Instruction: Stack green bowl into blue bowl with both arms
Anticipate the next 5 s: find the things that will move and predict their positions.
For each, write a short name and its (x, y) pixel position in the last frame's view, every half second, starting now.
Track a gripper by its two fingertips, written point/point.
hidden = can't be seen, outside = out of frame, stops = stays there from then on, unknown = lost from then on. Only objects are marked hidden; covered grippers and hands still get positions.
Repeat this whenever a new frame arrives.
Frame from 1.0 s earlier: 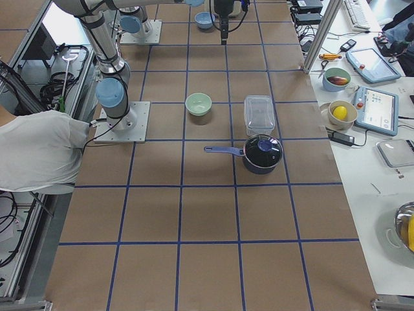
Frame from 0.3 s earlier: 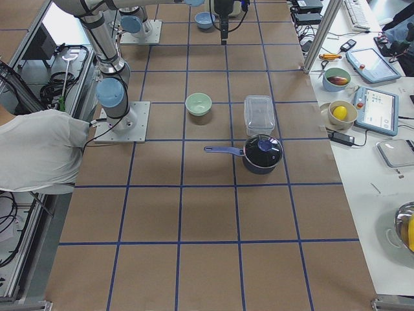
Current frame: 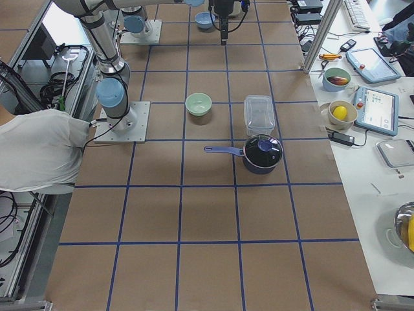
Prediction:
blue bowl: (204, 21) (204, 21) (204, 21) (209, 24) (213, 28) (217, 38) (220, 59) (221, 62) stops
green bowl: (199, 104) (199, 104) (199, 104) (199, 104) (199, 104) (199, 104) (199, 104) (199, 104) (199, 104) (199, 104) (209, 89)
left gripper: outside outside (204, 31)/(204, 27) (209, 33)/(209, 30) (214, 35)/(214, 33) (218, 44)/(218, 42) (221, 65)/(221, 62) outside outside outside outside
right gripper: (224, 45)/(224, 41) (224, 45)/(224, 41) (224, 45)/(224, 41) (224, 45)/(224, 41) (224, 45)/(224, 41) (223, 52)/(223, 48) (223, 74)/(223, 70) (215, 89)/(215, 84) (207, 103)/(207, 98) (199, 117)/(199, 112) (208, 101)/(208, 97)

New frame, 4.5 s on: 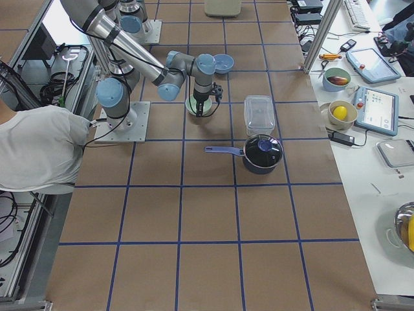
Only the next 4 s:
green bowl: (199, 104) (209, 89) (219, 74) (222, 64) (223, 58) (222, 60) stops
right gripper: (199, 117)/(199, 112) (208, 101)/(208, 97) (218, 85)/(218, 82) (220, 73)/(221, 70) (221, 65)/(221, 62) (224, 63)/(224, 60) (227, 62)/(227, 58) (224, 54)/(224, 50) (222, 46)/(222, 42)

